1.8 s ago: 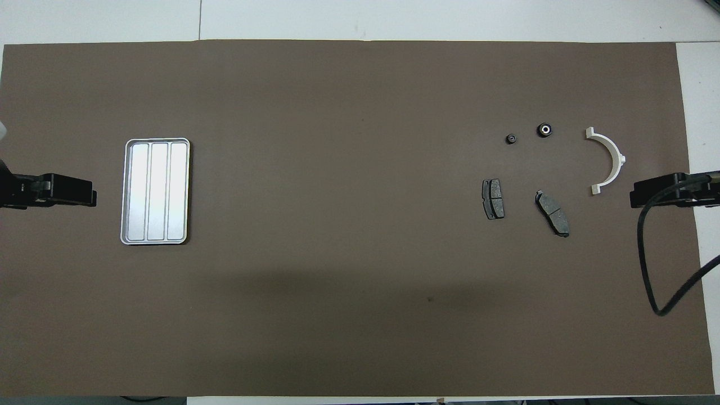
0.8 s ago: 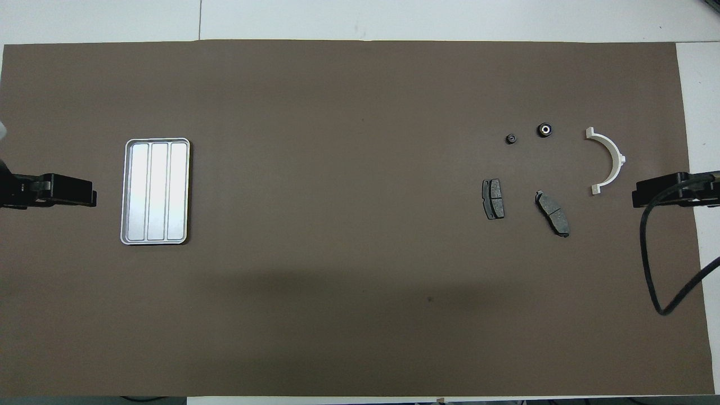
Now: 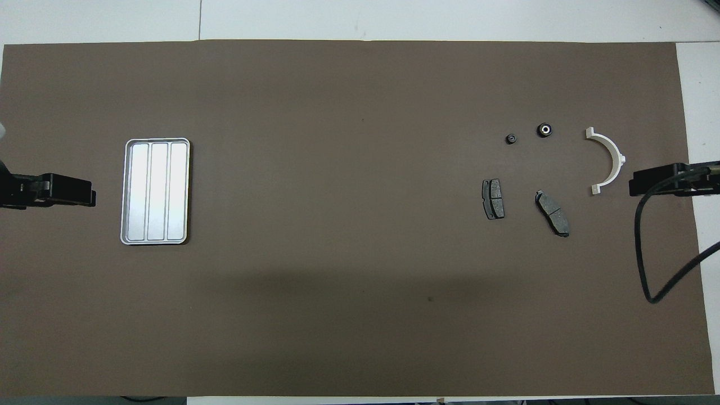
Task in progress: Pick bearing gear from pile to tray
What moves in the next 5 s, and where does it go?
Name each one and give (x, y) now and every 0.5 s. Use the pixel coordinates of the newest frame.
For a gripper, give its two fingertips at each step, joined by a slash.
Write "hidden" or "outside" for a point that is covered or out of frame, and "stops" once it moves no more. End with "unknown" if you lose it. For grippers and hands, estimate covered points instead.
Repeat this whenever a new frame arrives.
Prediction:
robot's left gripper: (87, 198)/(21, 201) (85, 197)/(19, 201) (78, 196)/(12, 202) (97, 184)/(35, 189) (121, 190)/(64, 194) (129, 190)/(73, 195) (129, 190)/(73, 194) (137, 191)/(83, 195) (167, 183)/(117, 185) (193, 173)/(147, 176) (190, 171)/(144, 174)
robot's right gripper: (703, 186)/(634, 186) (638, 160)/(582, 157) (573, 148)/(529, 139) (542, 141)/(503, 129) (529, 145)/(492, 132) (530, 141)/(494, 129) (527, 141)/(494, 129) (513, 134)/(504, 131) (513, 134)/(505, 131) (524, 134)/(515, 131) (521, 135)/(511, 132)

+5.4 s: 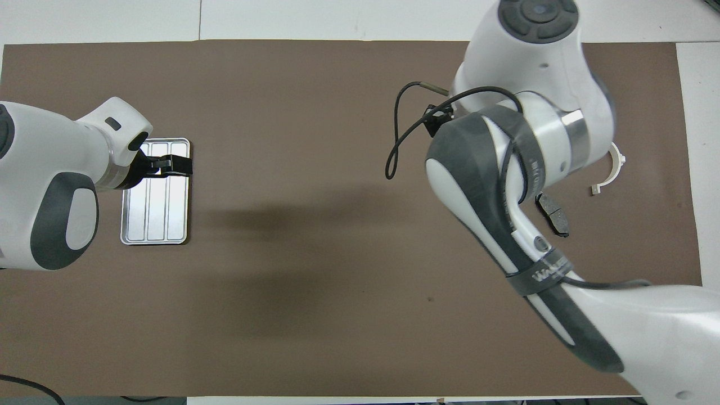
robot's left gripper: (184, 169)/(137, 174) (183, 169)/(137, 174) (181, 169)/(135, 174) (180, 169)/(134, 174) (174, 168)/(127, 173) (175, 167)/(128, 172) (213, 166)/(168, 174) (312, 177)/(272, 186) (324, 186)/(286, 195) (334, 203)/(297, 212) (333, 212)/(299, 220)
robot's right gripper: (458, 152)/(447, 147) (361, 192)/(352, 185) (328, 212)/(320, 206) (323, 212)/(316, 206) (327, 216)/(320, 210) (331, 220)/(318, 209) (356, 207)/(326, 179) (447, 147)/(407, 124) (552, 117)/(507, 109) (578, 123)/(536, 120) (574, 134)/(535, 127)

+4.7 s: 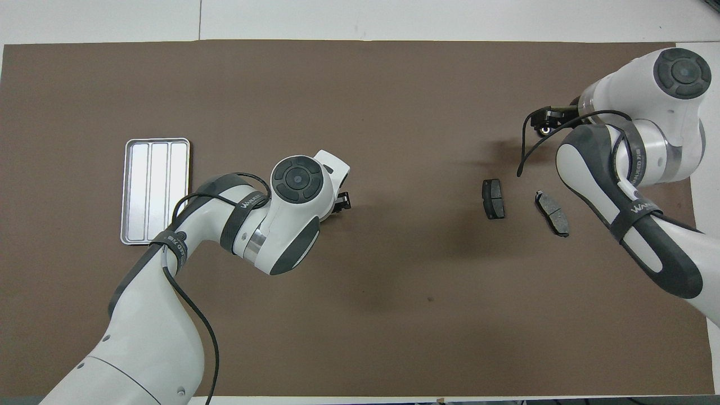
small black bearing gear: hidden hidden hidden hidden hidden hidden hidden (132, 188) (147, 197) hidden (152, 211)
robot's left gripper: (334, 206)/(299, 214) (335, 216)/(300, 223) (332, 216)/(301, 222) (332, 211)/(300, 217) (329, 215)/(301, 220) (320, 211)/(310, 212) (222, 181)/(210, 181) (128, 188)/(117, 187) (147, 199)/(137, 197) (149, 205)/(139, 203) (152, 210)/(142, 208)
robot's right gripper: (578, 128)/(537, 125) (570, 138)/(533, 129) (565, 144)/(528, 134) (562, 142)/(533, 135) (559, 140)/(536, 134) (554, 135)/(541, 132) (554, 135)/(541, 132) (562, 136)/(549, 133) (571, 133)/(555, 130) (479, 155)/(463, 148) (379, 193)/(366, 182)

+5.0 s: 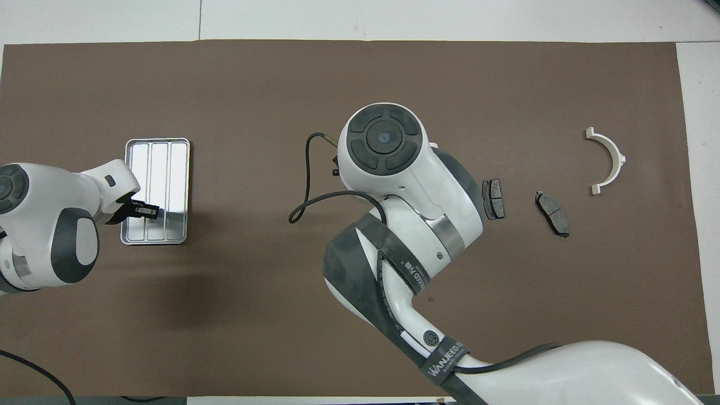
robot's left gripper: (152, 210)/(143, 208) (162, 211)/(135, 206) (189, 201)/(157, 197) (218, 194)/(186, 193) (238, 187)/(206, 189) (293, 184)/(261, 191) (332, 189)/(301, 197) (349, 196)/(317, 205) (349, 198)/(318, 206) (351, 200)/(321, 208) (346, 202)/(329, 207)
robot's right gripper: (373, 195)/(361, 184) (339, 210)/(329, 199) (336, 208)/(327, 198) (339, 210)/(330, 200) (347, 210)/(329, 190) (382, 172)/(356, 137) (468, 136)/(425, 113) (569, 107)/(518, 103) (581, 106)/(529, 103) (600, 103)/(546, 105) (660, 128)/(599, 134)

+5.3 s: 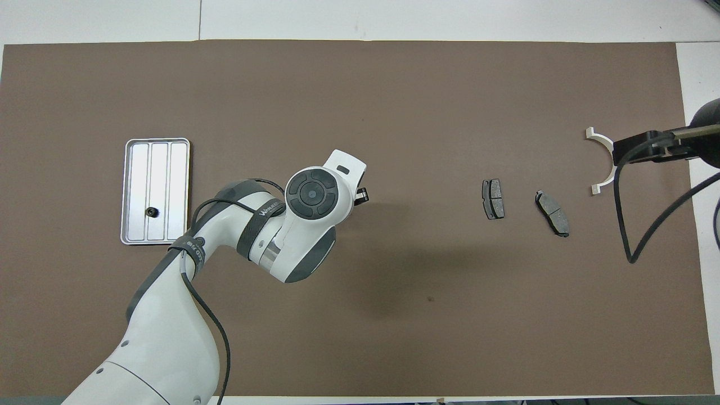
larger black bearing gear: hidden hidden hidden (127, 159) (142, 168) (153, 175) stops
robot's left gripper: (344, 202)/(332, 206) (326, 188)/(313, 192) (221, 162)/(206, 163) (131, 166)/(116, 165) (145, 174)/(131, 172) (157, 182)/(144, 181) (165, 184)/(138, 180) (147, 161)/(104, 160) (76, 137)/(22, 148) (48, 185)/outside (68, 193)/(2, 203)
robot's right gripper: (685, 151)/(618, 157) (699, 182)/(630, 187) (677, 192)/(612, 195) (676, 192)/(612, 194) (678, 186)/(614, 188) stops

